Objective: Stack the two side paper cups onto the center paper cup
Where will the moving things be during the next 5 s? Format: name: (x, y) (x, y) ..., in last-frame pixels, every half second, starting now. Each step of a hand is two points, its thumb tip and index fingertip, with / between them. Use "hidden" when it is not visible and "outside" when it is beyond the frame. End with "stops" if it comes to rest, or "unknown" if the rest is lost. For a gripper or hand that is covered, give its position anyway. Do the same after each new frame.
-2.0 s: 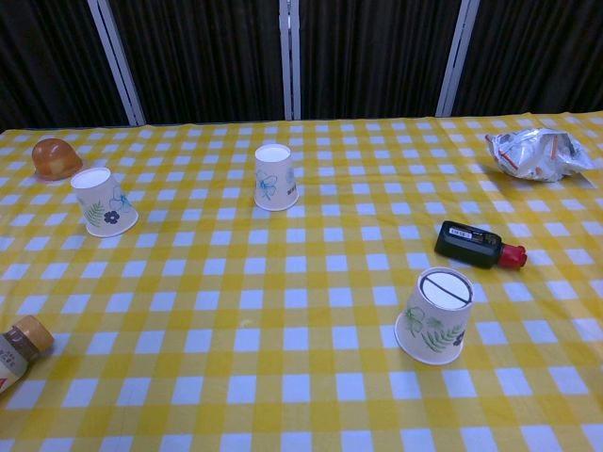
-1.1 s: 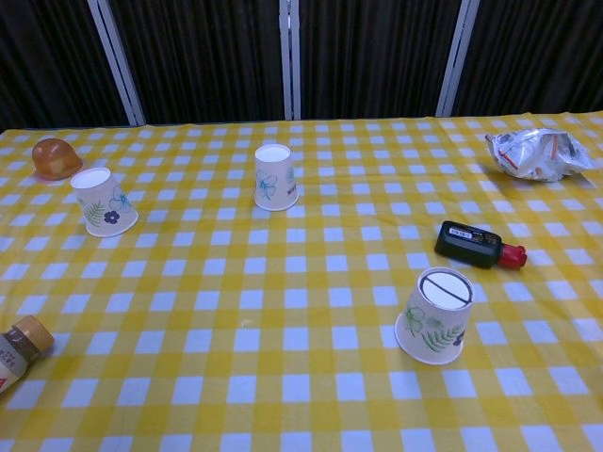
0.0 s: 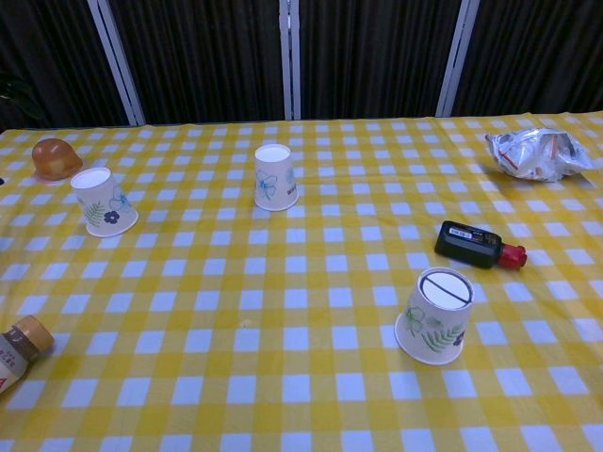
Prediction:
white paper cup with blue flower print: (105, 202) (105, 202) (105, 202) (105, 203) (119, 168) (225, 100) (262, 119) (271, 140) (274, 166) stops
left robot hand: (3, 182)/(41, 117) (74, 183)/(107, 134) (89, 203)/(117, 166) (85, 203)/(111, 174) (101, 164)/(126, 138) (207, 97)/(227, 63) (246, 115)/(263, 82) (257, 136)/(277, 105) (236, 156)/(269, 78) (75, 169)/(106, 58) outside

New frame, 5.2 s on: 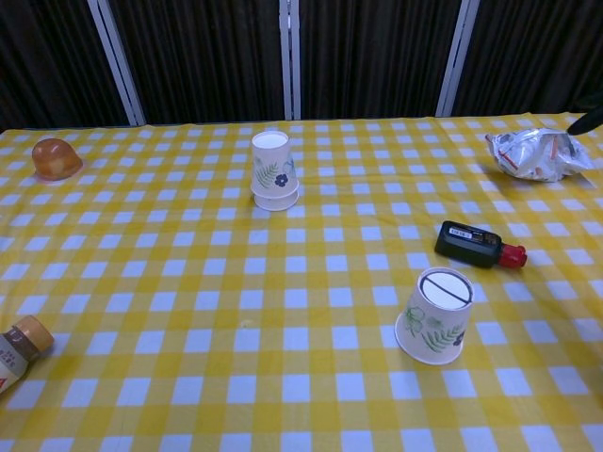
white paper cup with black line on its base: (434, 316) (434, 316) (434, 316) (434, 315) (436, 306) (411, 201) (335, 125) (293, 111) (263, 110) (262, 121) (275, 164)
right robot hand: (601, 218)/(569, 132) (492, 300)/(432, 211) (464, 318)/(418, 250) (453, 319)/(415, 260) (452, 311)/(421, 267) (426, 202)/(400, 161) (345, 123)/(331, 81) (299, 109)/(291, 68) (266, 107)/(261, 69) (262, 120)/(260, 81) (297, 132)/(287, 58)

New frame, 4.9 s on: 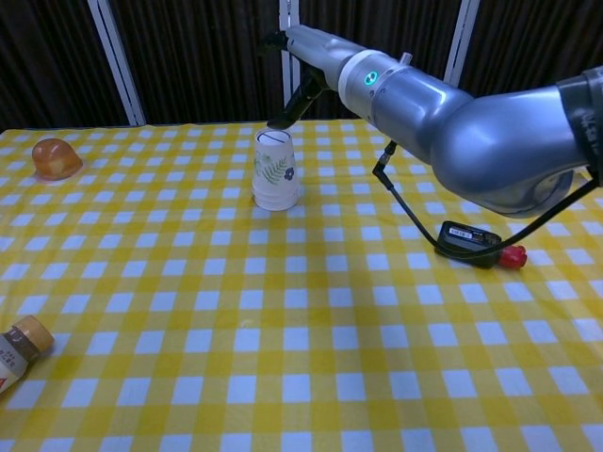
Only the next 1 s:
right robot hand: (269, 124)/(260, 54) (412, 161)/(393, 74) outside

